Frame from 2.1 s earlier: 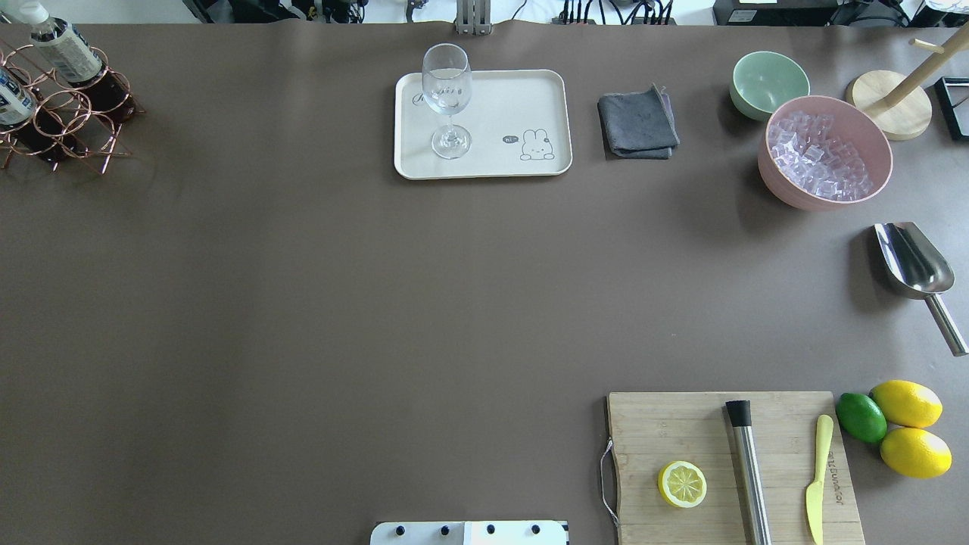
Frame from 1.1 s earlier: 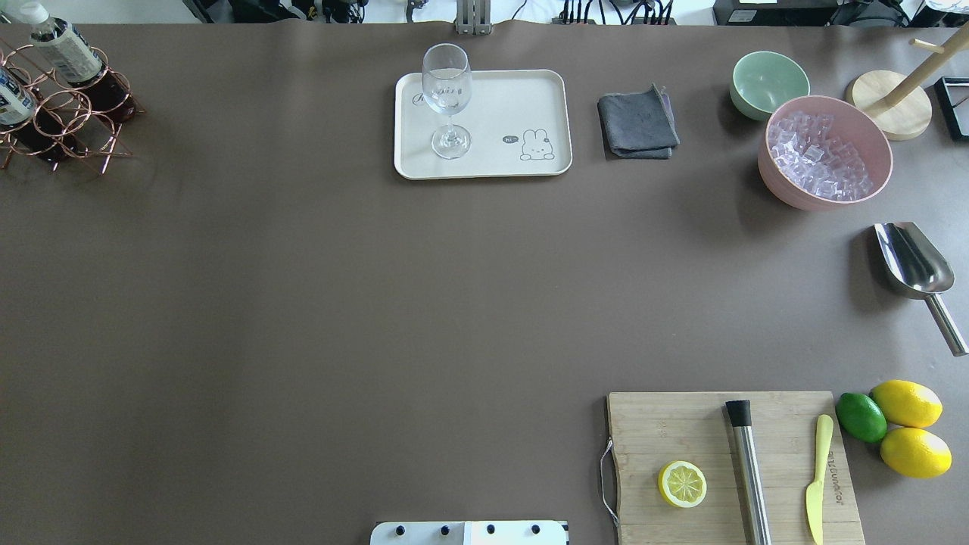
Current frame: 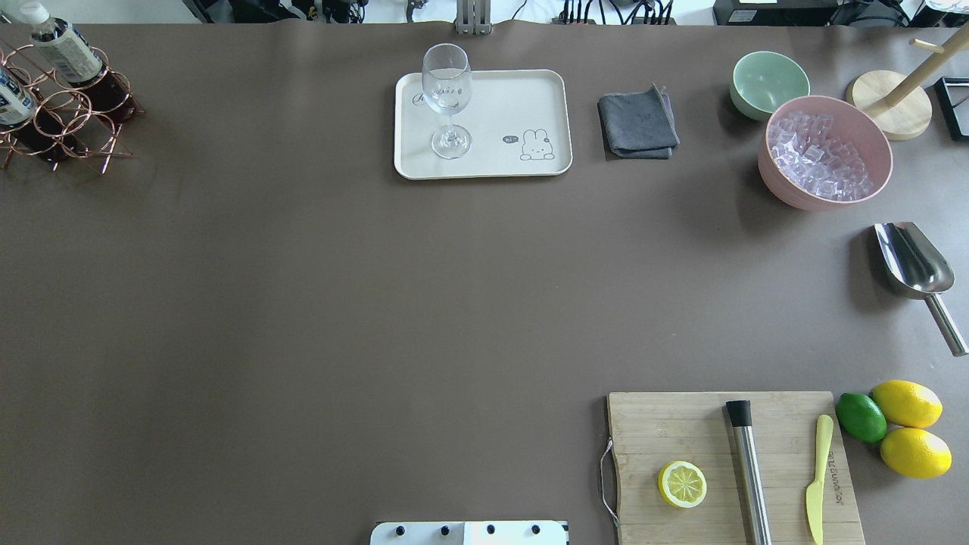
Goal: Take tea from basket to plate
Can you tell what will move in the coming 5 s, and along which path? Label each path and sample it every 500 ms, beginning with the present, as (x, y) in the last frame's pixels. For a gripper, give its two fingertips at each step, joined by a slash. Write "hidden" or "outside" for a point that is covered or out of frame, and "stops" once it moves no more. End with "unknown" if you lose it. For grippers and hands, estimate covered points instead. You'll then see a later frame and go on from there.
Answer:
robot's right gripper: outside outside outside outside (948, 150)/outside (929, 150)/outside (922, 152)/outside stops

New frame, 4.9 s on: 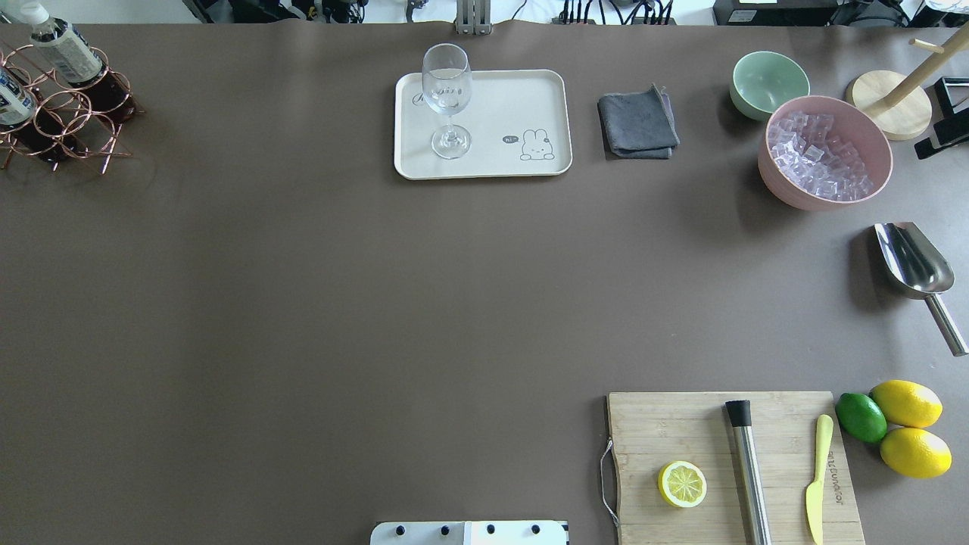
copper wire basket: (48, 100) (64, 133) (79, 166) (152, 215) (261, 274) (353, 309) (372, 304) (436, 317) (443, 305) (456, 299) (457, 292)
tea bottle with white cap: (79, 64) (106, 93) (133, 122) (216, 168) (333, 225) (425, 258) (440, 254) (495, 270) (501, 257) (512, 250) (513, 245)
tea bottle with white cap: (23, 111) (38, 144) (53, 178) (134, 230) (256, 294) (351, 334) (373, 325) (435, 340) (443, 325) (454, 317) (455, 311)
tea bottle with white cap: hidden hidden (15, 130) (82, 170) (190, 233) (279, 270) (305, 266) (367, 287) (375, 273) (387, 265) (390, 254)
robot's left gripper: outside outside outside (64, 119)/(69, 100) (202, 184)/(204, 163) (284, 218)/(287, 195) (350, 256)/(352, 235) (386, 249)/(387, 230) (423, 232)/(423, 214) (427, 228)/(426, 211) (433, 229)/(433, 211)
robot's right gripper: (920, 153)/outside (919, 153)/outside (919, 153)/outside (915, 151)/(966, 147) (878, 154)/(922, 140) (829, 157)/(863, 130) (777, 167)/(800, 129) (686, 168)/(701, 114) (661, 158)/(675, 97) (644, 181)/(654, 120) (633, 185)/(644, 122)

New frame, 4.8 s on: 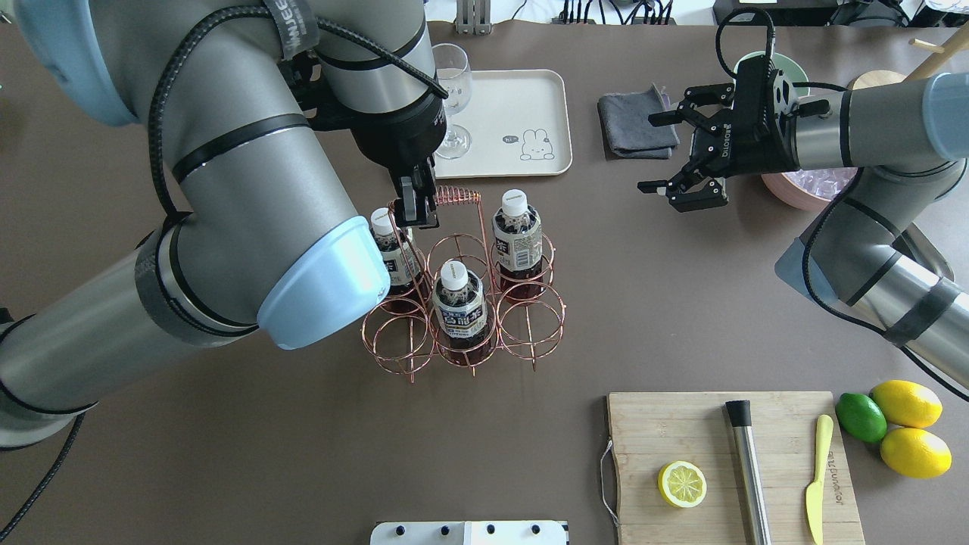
copper wire basket: (462, 295) (452, 290) (460, 297) (468, 305) (471, 312) (472, 313) stops
tea bottle with white cap: (518, 247) (508, 242) (517, 251) (524, 259) (524, 263) (525, 266) (526, 268) (527, 270) (527, 271) (533, 252) (542, 213)
tea bottle with white cap: (460, 313) (449, 308) (458, 316) (466, 325) (469, 333) (470, 335) stops
tea bottle with white cap: (394, 260) (385, 248) (393, 258) (399, 268) (400, 277) stops
robot's left gripper: (429, 227)/(429, 210) (440, 238)/(440, 221) (441, 244)/(441, 227) (451, 256)/(452, 238) (460, 265)/(459, 248) (465, 272)/(465, 254) stops
robot's right gripper: (639, 185)/(649, 123) (617, 194)/(628, 132) (588, 207)/(600, 145) (567, 224)/(578, 165) (539, 246)/(552, 189) (519, 263)/(532, 208) (513, 263)/(525, 214) (509, 255)/(518, 224) (510, 250)/(516, 230) (515, 227)/(521, 205) (526, 171)/(534, 149)

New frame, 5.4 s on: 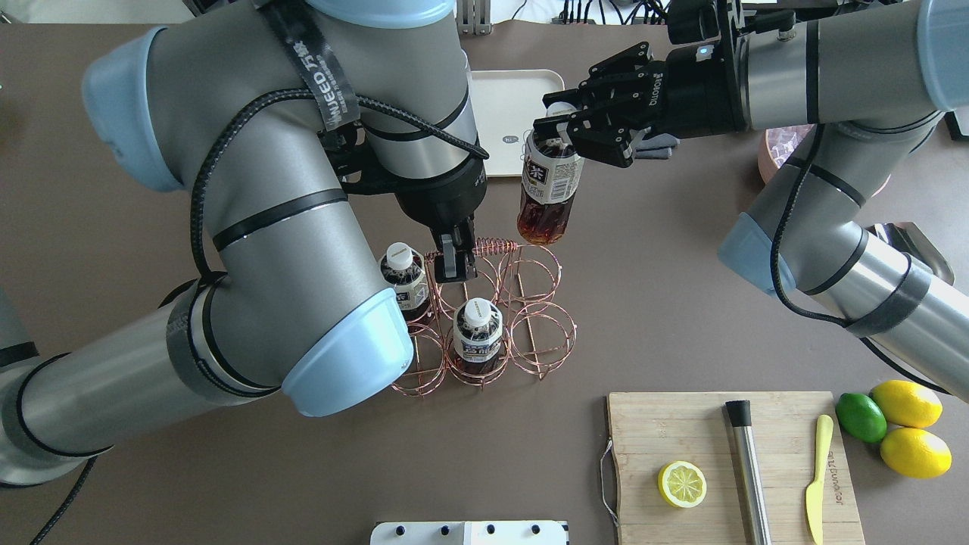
copper wire basket: (478, 315) (454, 290) (429, 265) (398, 238) (297, 200) (179, 188) (87, 181) (58, 127) (57, 118) (53, 114) (48, 109)
tea bottle with white cap: (551, 176) (553, 139) (555, 102) (556, 69) (540, 84) (535, 94) (532, 92) stops
tea bottle with white cap: (477, 336) (453, 311) (428, 286) (398, 259) (292, 221) (163, 202) (55, 187) (30, 139) (30, 129) (26, 123) (21, 120)
tea bottle with white cap: (404, 282) (383, 257) (362, 233) (334, 206) (228, 167) (114, 143) (23, 128) (10, 99) (9, 90) hidden hidden
robot's left gripper: (468, 277)/(468, 259) (466, 276)/(466, 258) (427, 235)/(426, 217) (353, 186)/(354, 168) (207, 117)/(211, 101) (45, 74)/(53, 59) outside outside outside outside outside
robot's right gripper: (535, 129)/(543, 107) (560, 84)/(570, 65) (566, 32)/(578, 16) (546, 26)/(560, 11) (530, 48)/(543, 34) (524, 60)/(537, 46) (522, 62)/(542, 41) (525, 57)/(564, 16) (562, 29)/outside (660, 51)/(690, 19) (806, 81)/(835, 79)

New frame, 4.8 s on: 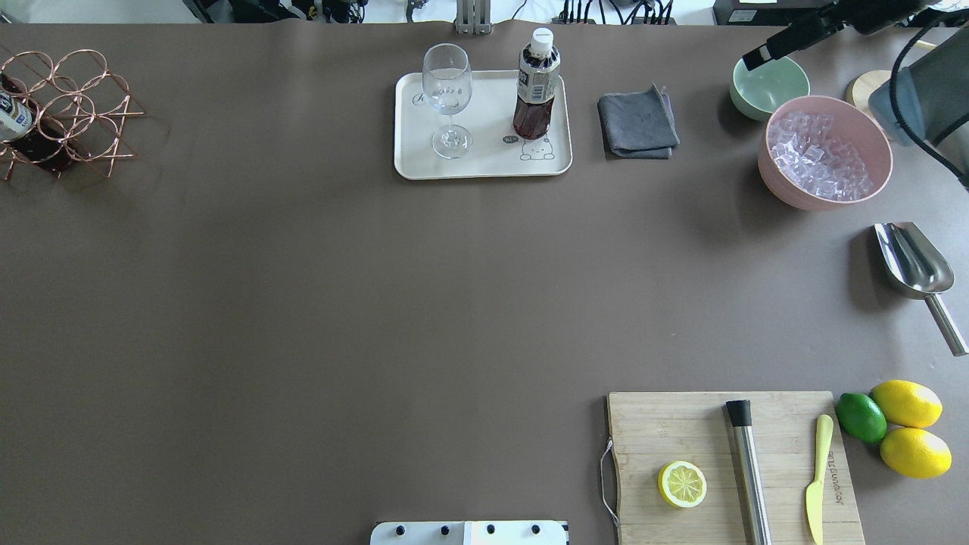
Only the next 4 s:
robot's right gripper: (742, 63)/(772, 48) (870, 102)/(900, 108) (941, 172)/outside outside outside outside stops

